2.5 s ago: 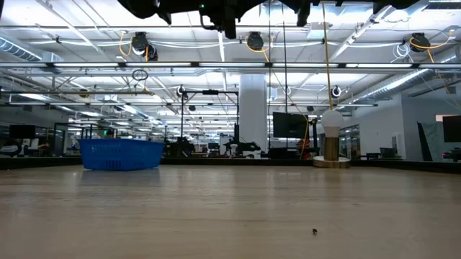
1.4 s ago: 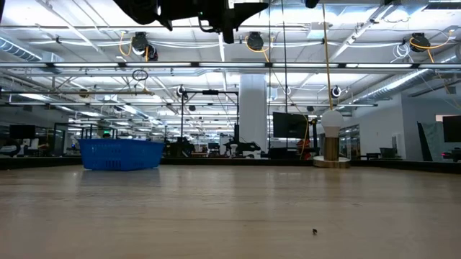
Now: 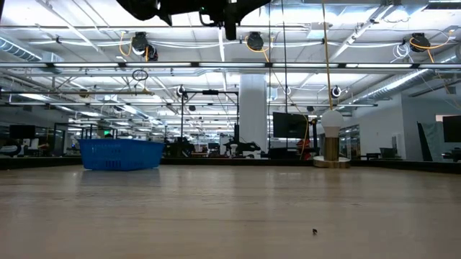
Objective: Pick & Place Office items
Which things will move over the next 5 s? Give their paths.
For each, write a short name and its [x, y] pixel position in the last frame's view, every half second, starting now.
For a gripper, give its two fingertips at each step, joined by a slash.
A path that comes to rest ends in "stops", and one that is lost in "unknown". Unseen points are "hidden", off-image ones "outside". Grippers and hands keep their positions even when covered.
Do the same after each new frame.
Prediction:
robot's left gripper: [270, 1]/outside [271, 4]/outside [268, 8]/outside [268, 8]/outside [269, 9]/outside [269, 5]/outside outside outside outside outside [137, 0]/outside
robot's right gripper: outside outside outside outside outside outside outside outside outside [309, 0]/[308, 19] [325, 10]/[324, 22]

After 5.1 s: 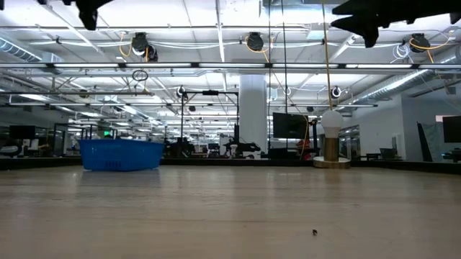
robot's left gripper: outside [115, 10]/outside [112, 23]/[103, 11] [115, 48]/[106, 38] [115, 55]/[106, 45] [117, 62]/[111, 50] stops
robot's right gripper: [329, 10]/[328, 21] [351, 24]/[349, 33] [352, 44]/[350, 52] [351, 55]/[349, 61] [350, 66]/[348, 69] [349, 69]/[348, 73] stops

